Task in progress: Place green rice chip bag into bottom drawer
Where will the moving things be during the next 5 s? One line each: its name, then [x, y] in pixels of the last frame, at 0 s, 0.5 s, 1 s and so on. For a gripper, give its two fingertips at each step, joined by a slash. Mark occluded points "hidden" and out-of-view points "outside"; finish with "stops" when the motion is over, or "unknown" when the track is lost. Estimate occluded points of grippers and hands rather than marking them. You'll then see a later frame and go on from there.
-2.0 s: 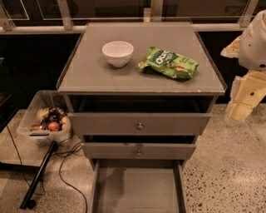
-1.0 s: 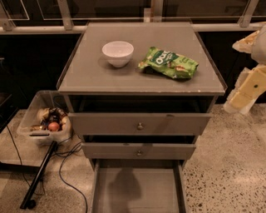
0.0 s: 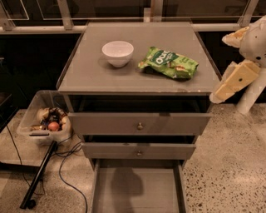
robot gripper: [212, 100]/[223, 40] [192, 90]/[208, 37] [177, 85]/[201, 38] [173, 83]/[197, 38] [170, 80]/[194, 38] [168, 79]/[189, 39] [165, 78]/[184, 41] [165, 80]/[182, 44] [166, 84]/[181, 49] [166, 78]/[176, 55] [167, 75]/[173, 58]

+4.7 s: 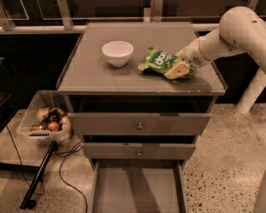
green rice chip bag: [167, 64] [166, 63] [166, 62] [167, 62] [175, 62] [183, 67] [191, 75] [198, 87] [200, 95] [191, 98] [179, 113]
robot gripper: [166, 76]/[174, 57] [167, 74]/[173, 58] [168, 72]/[173, 59] [171, 71]/[175, 59] [177, 70]/[182, 59] [185, 76]/[190, 64] [194, 85]/[199, 72] [203, 100]/[208, 85] [205, 109]/[211, 94] [196, 111]/[201, 96] [183, 124]/[188, 110]

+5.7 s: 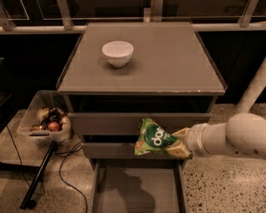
green rice chip bag: [161, 141] [158, 150] [157, 153] [147, 164] [142, 174] [141, 179] [146, 180] [151, 180] [151, 181] [150, 182] [148, 183]
robot gripper: [165, 149]/[169, 137] [162, 158]/[166, 146] [161, 161]/[165, 149] [151, 171]/[154, 160] [145, 181]/[148, 171] [144, 186]/[148, 176] [149, 187]/[152, 178] [153, 188]/[157, 179] [154, 188]/[157, 180] [152, 189]/[155, 181] [150, 190]/[154, 182]

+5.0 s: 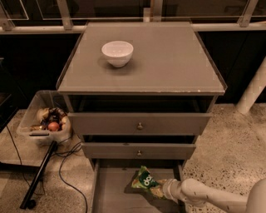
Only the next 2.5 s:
green rice chip bag: [148, 183] [147, 185] [145, 186] [144, 188] stops
robot gripper: [150, 190]/[154, 182] [149, 191]/[153, 184] [148, 193]/[151, 186] [147, 195]/[150, 187] stops

